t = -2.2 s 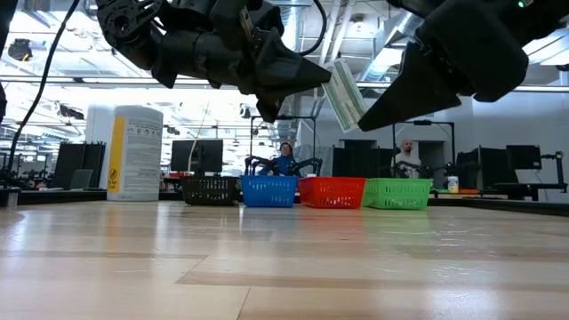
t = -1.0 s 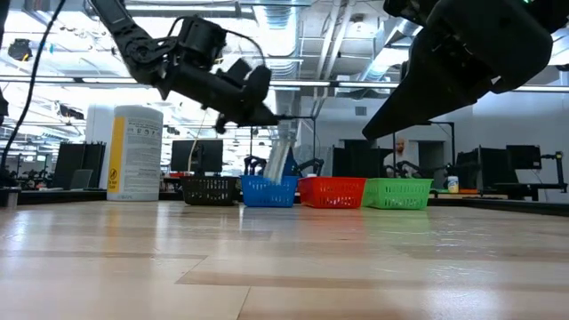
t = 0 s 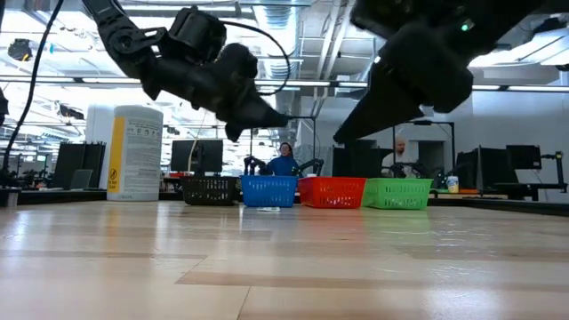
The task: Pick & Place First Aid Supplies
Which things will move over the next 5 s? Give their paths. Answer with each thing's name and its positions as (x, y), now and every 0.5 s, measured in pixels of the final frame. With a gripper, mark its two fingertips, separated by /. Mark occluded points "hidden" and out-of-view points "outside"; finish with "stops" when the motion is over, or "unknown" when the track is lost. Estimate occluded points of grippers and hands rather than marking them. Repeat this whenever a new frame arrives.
white and green wrapped bandage: (269, 209) (269, 209) (269, 209) (269, 209) (271, 209) (277, 194) (281, 159) (285, 123) (281, 103) (270, 109) (275, 136)
robot's left gripper: (285, 121)/(285, 121) (269, 151)/(268, 151) (257, 166)/(256, 167) (263, 175)/(263, 178) (262, 209)/(263, 214) (262, 216)/(263, 218) (262, 224)/(262, 224) (277, 152)/(277, 152) (276, 87)/(276, 87) (267, 106)/(267, 106) (267, 139)/(267, 139)
robot's right gripper: (340, 138)/(341, 134) (348, 159)/(345, 154) (331, 173)/(327, 165) stops

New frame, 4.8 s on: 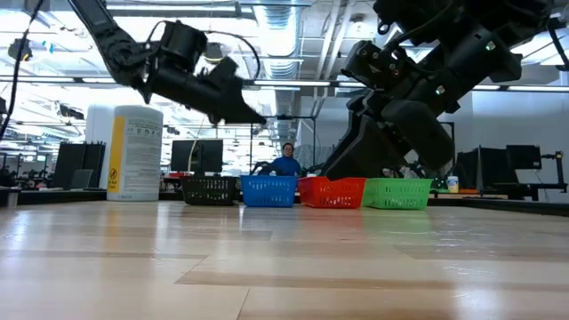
white and green wrapped bandage: (270, 128) (281, 148) (272, 164) hidden hidden hidden hidden hidden hidden hidden hidden
robot's left gripper: (263, 118)/(264, 118) (274, 147)/(274, 147) (273, 152)/(274, 152) (272, 153)/(275, 152) (265, 159)/(268, 157) (214, 124)/(211, 119) (170, 78)/(164, 71) (134, 3)/outside outside outside (155, 84)/(152, 77)
robot's right gripper: (329, 176)/(326, 169) (330, 177)/(327, 170) (330, 178)/(327, 171) (330, 178)/(327, 171) (330, 177)/(327, 171) (331, 178)/(327, 170) (329, 177)/(326, 169) (330, 178)/(327, 171) (331, 178)/(328, 171) (330, 162)/(327, 157) (341, 75)/(335, 78)

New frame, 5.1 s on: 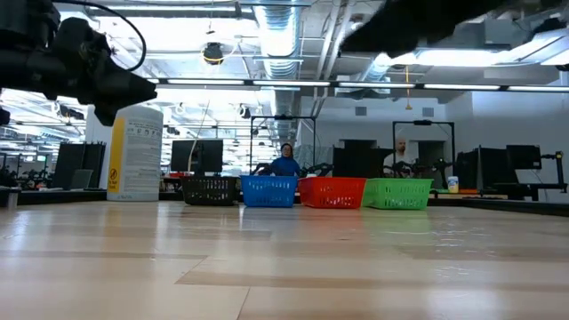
robot's left gripper: (156, 96)/(154, 90) (156, 99)/(154, 93) (156, 112)/(155, 106) (157, 115)/(156, 109) (158, 113)/(157, 107) (158, 111)/(157, 106) (158, 80)/(156, 73) stops
robot's right gripper: (346, 51)/(340, 57) outside (465, 12)/(451, 24) (451, 73)/(444, 79) (436, 109)/(432, 111) (430, 137)/(429, 137) (429, 143)/(429, 143) stops

